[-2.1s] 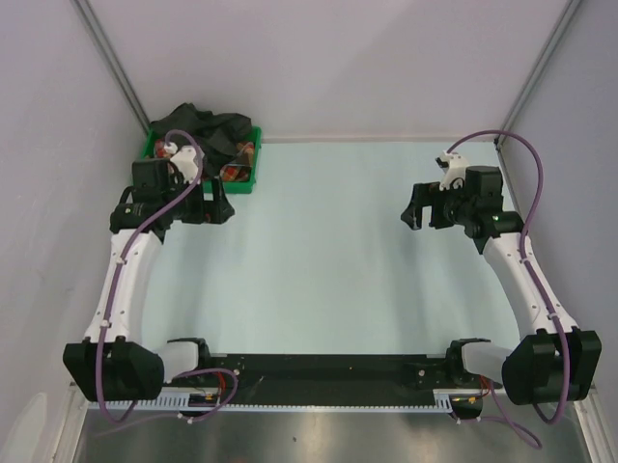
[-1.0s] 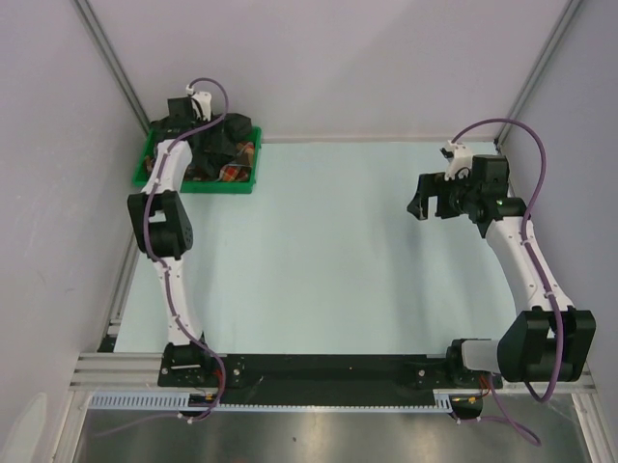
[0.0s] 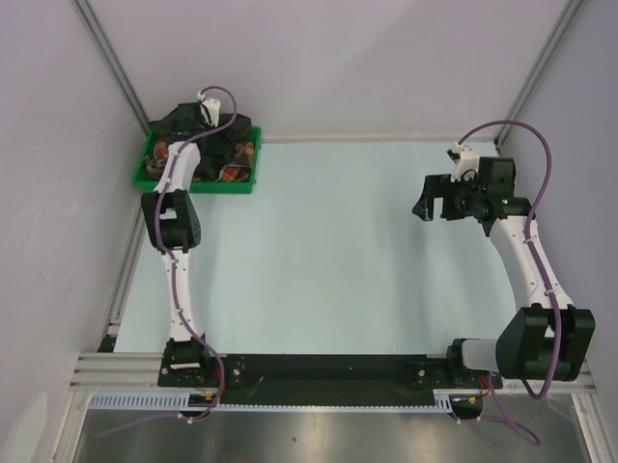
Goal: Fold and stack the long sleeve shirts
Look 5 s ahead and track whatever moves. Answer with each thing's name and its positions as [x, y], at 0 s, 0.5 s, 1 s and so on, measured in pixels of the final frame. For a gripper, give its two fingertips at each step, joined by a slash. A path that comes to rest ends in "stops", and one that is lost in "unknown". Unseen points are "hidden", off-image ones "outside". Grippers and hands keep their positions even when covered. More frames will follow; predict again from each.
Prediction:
dark pinstriped long sleeve shirt: [205, 137] [221, 114] [264, 123] [321, 208] [334, 248] [334, 249] [349, 249] [357, 249] [348, 251] [348, 254] [349, 264]
robot's left gripper: [207, 147]/[207, 147] [182, 48]/[182, 48] [274, 39]/[274, 39] [252, 185]/[275, 203] [267, 235]/[285, 254] [329, 257]/[329, 289] [318, 256]/[318, 256] [226, 245]/[226, 245] [237, 237]/[253, 259] [294, 278]/[291, 302] [303, 338]/[303, 338]
robot's right gripper: [414, 210]/[442, 206] [414, 206]/[441, 203] [420, 195]/[448, 192] [420, 209]/[447, 202] [377, 261]/[399, 252] [380, 266]/[380, 266] [410, 213]/[410, 213] [329, 223]/[348, 210] [400, 231]/[423, 228] [397, 231]/[418, 231] [426, 251]/[426, 251]

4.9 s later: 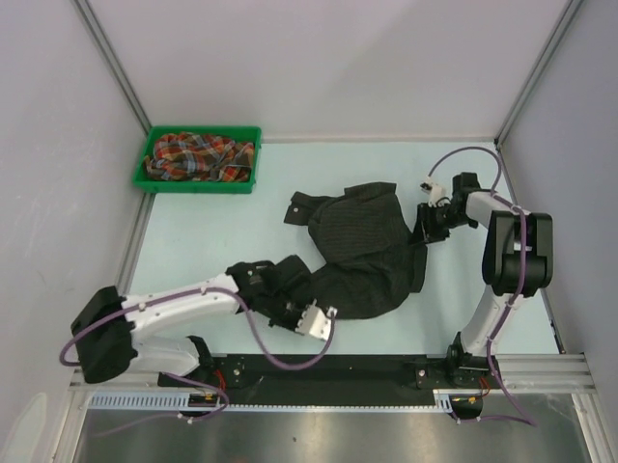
dark pinstriped long sleeve shirt: [350, 262] [348, 268] [348, 268] [351, 268] [364, 273] [385, 278] [387, 279] [386, 278] [372, 279] stops
robot's left gripper: [299, 324]/[299, 324] [291, 220]/[296, 247] [288, 195]/[301, 215] [269, 232]/[269, 232] [272, 193]/[289, 209] [311, 210]/[321, 222] [317, 205]/[331, 225] [307, 252]/[307, 252] [252, 217]/[268, 237] [284, 190]/[305, 203] [291, 188]/[311, 202]
robot's right gripper: [410, 243]/[415, 243] [426, 237]/[446, 238] [388, 233]/[405, 232] [418, 243]/[418, 243] [445, 267]/[445, 267] [492, 259]/[492, 259] [485, 261]/[485, 261] [477, 267]/[477, 267] [453, 277]/[467, 276] [445, 246]/[468, 244] [427, 225]/[450, 223]

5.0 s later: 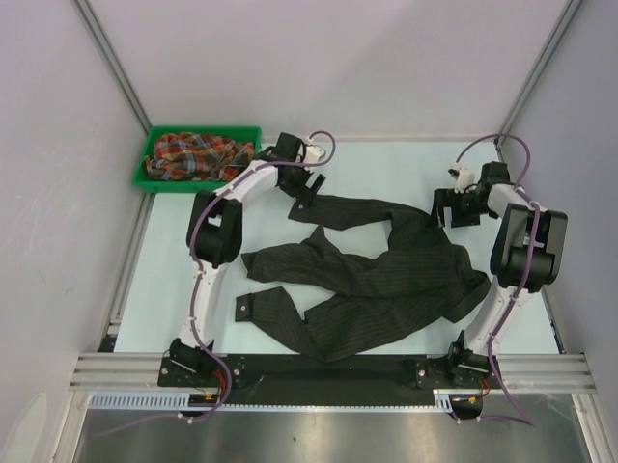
dark pinstriped long sleeve shirt: [372, 279] [372, 279] [373, 276] [374, 267] [375, 265] [376, 272] [379, 279] [378, 271] [362, 274] [350, 283] [350, 283]
robot's left gripper: [290, 189]/[311, 203] [295, 193]/[310, 205] [311, 190]/[311, 190] [318, 139]/[318, 139] [318, 141]/[318, 141] [324, 145]/[324, 145] [324, 245]/[324, 269] [325, 236]/[325, 236] [285, 260]/[285, 271] [261, 252]/[265, 277] [288, 270]/[282, 298]
robot's right gripper: [427, 226]/[450, 225] [418, 220]/[431, 217] [420, 223]/[420, 223] [427, 212]/[443, 210] [411, 210]/[427, 206] [416, 210]/[416, 210] [442, 188]/[442, 188] [448, 187]/[448, 187] [450, 217]/[450, 217] [460, 254]/[460, 254] [459, 254]/[459, 254]

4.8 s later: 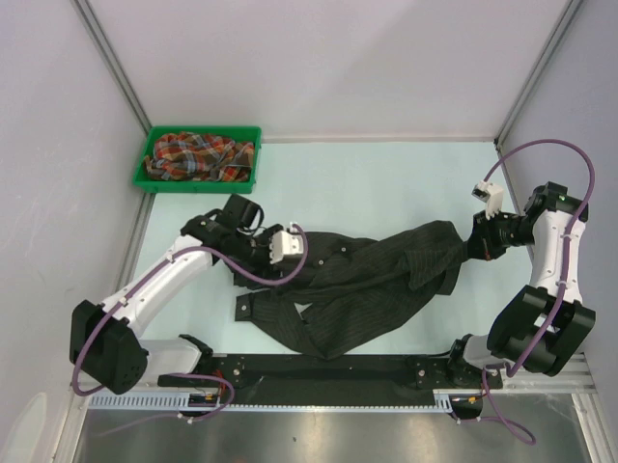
dark pinstriped long sleeve shirt: [350, 283] [350, 283] [350, 282] [350, 281] [346, 285] [346, 285] [347, 284] [348, 284] [347, 283] [346, 281] [358, 249]
robot's left gripper: [274, 258]/[276, 285] [281, 279]/[273, 303] [266, 278]/[266, 278] [248, 247]/[248, 247] [249, 247]/[249, 247] [251, 245]/[251, 245] [244, 238]/[244, 238] [246, 237]/[246, 237] [246, 237]/[246, 237] [247, 232]/[247, 232] [241, 178]/[241, 178]
robot's right gripper: [460, 254]/[460, 254] [458, 253]/[458, 253] [457, 243]/[457, 243] [421, 229]/[421, 229] [412, 271]/[424, 259] [430, 279]/[439, 270] [447, 287]/[453, 276] [433, 304]/[436, 290] [422, 297]/[423, 290] [428, 268]/[428, 268] [477, 187]/[477, 187]

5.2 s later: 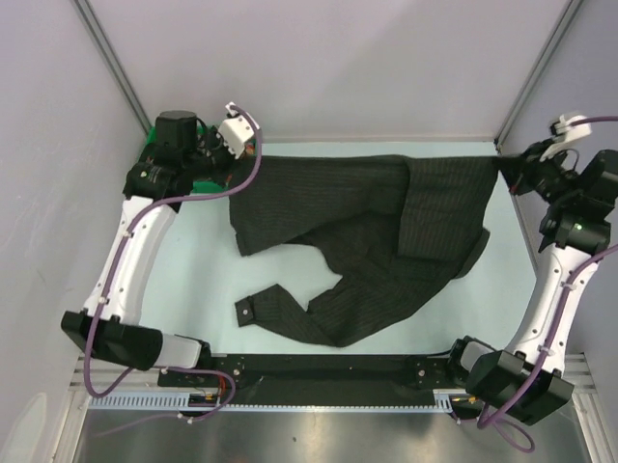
dark pinstriped long sleeve shirt: [369, 233] [391, 191] [379, 235] [359, 264] [355, 255] [355, 258] [355, 258] [355, 258] [355, 257] [355, 252] [357, 249]
robot's left gripper: [240, 160]/[240, 160] [188, 129]/[188, 129] [167, 106]/[167, 106] [260, 173]/[260, 173] [268, 163]/[272, 167] [243, 194]/[257, 210] [251, 243]/[262, 261] [251, 245]/[262, 263] [250, 243]/[262, 261] [252, 242]/[263, 259] [251, 232]/[264, 249]
robot's right gripper: [497, 157]/[497, 157] [589, 115]/[589, 115] outside [463, 176]/[463, 176] [442, 165]/[448, 163] [474, 198]/[499, 194] [446, 280]/[463, 277] [441, 297]/[454, 294] [444, 295]/[444, 295] [445, 146]/[445, 146] [432, 146]/[456, 139]

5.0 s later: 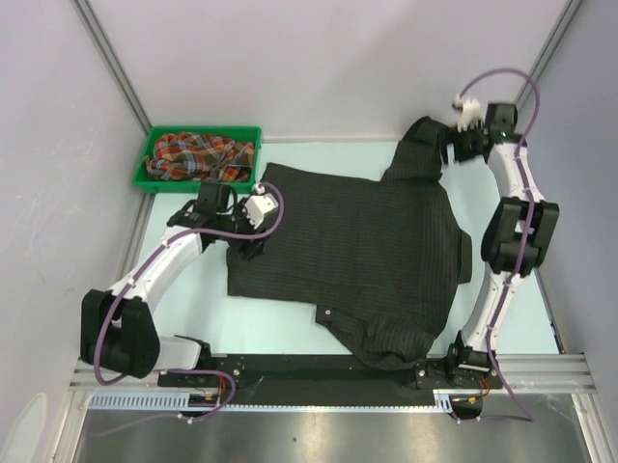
robot's left gripper: [252, 233]/[264, 251] [311, 298]/[308, 321] [322, 327]/[322, 327] [302, 358]/[302, 358] [295, 335]/[289, 355] [279, 301]/[280, 326] [249, 284]/[258, 304] [248, 284]/[257, 304] [238, 279]/[247, 298] [233, 277]/[233, 291] [239, 286]/[235, 303]
robot's right gripper: [433, 159]/[456, 152] [432, 256]/[450, 239] [435, 271]/[449, 256] [447, 306]/[453, 284] [429, 331]/[416, 302] [424, 355]/[398, 329] [414, 366]/[398, 355] [418, 373]/[402, 362] [414, 366]/[414, 366] [408, 316]/[408, 316] [413, 305]/[413, 305]

